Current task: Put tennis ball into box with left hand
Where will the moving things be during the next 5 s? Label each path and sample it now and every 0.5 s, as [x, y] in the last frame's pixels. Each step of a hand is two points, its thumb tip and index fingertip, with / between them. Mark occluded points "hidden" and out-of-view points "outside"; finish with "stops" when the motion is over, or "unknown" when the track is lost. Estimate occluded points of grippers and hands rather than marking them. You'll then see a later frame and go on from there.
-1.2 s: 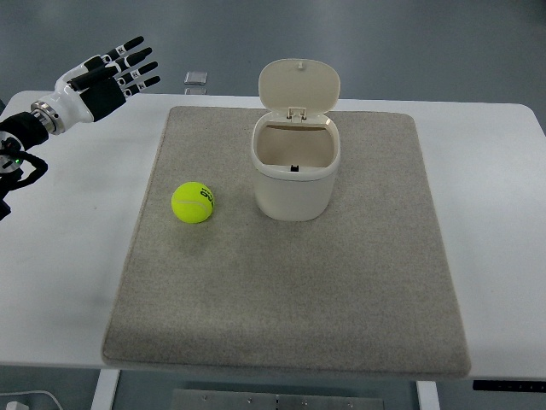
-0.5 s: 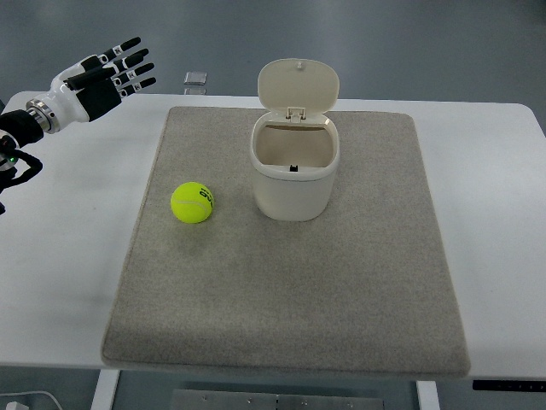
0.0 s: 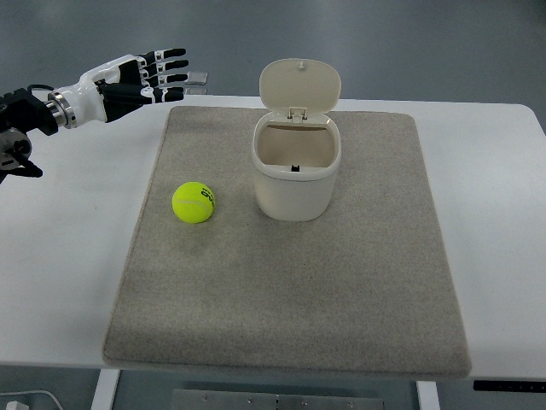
yellow tennis ball: [193, 202] [193, 202] [193, 202] [193, 202] [193, 202] [193, 202] [193, 203] [192, 188] [199, 149] [231, 121] [264, 124]
white and black robot hand: [183, 96]/[185, 51] [187, 124]/[202, 65] [189, 153]/[214, 87] [184, 182]/[217, 118] [177, 210]/[218, 149] [174, 225]/[216, 174] [181, 223]/[213, 188] [182, 208]/[212, 173] [189, 170]/[220, 132] [216, 138]/[256, 106] [246, 138]/[290, 112]

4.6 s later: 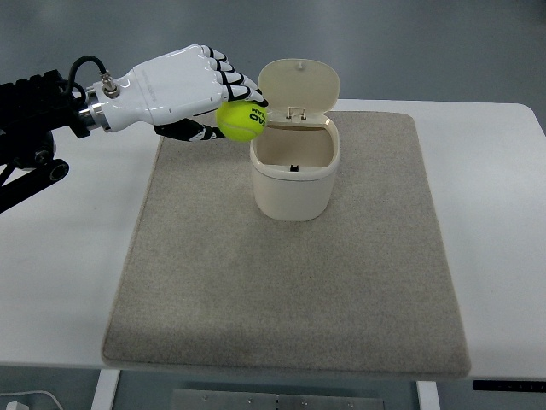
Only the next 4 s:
yellow tennis ball: [241, 118] [270, 126] [281, 133] [298, 150] [314, 168] stops
white and black robot hand: [224, 134]/[267, 104] [251, 139]/[296, 114] [262, 147]/[307, 121] [261, 150]/[312, 112] [245, 145]/[300, 87] [200, 113]/[228, 36] [151, 73]/[137, 6] [125, 51]/[130, 13] [100, 30]/[124, 20]

